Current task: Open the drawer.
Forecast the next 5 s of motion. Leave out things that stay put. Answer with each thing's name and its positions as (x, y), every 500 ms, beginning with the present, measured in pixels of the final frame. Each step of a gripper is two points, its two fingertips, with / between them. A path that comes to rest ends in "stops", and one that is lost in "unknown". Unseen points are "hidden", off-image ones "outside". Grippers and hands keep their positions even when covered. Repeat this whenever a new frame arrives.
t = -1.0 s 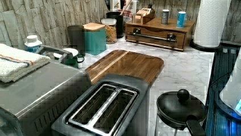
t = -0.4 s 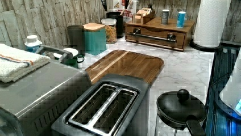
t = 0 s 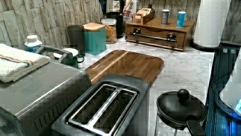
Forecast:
robot gripper: (105, 15)/(121, 14) (119, 19)/(131, 19) (136, 23)/(146, 20) (139, 26)/(148, 19) (139, 30)/(147, 22) (139, 31)/(147, 23) (140, 34)/(147, 26) (140, 40)/(148, 31) (142, 46)/(149, 36) (143, 47)/(150, 37) (141, 49)/(148, 39)

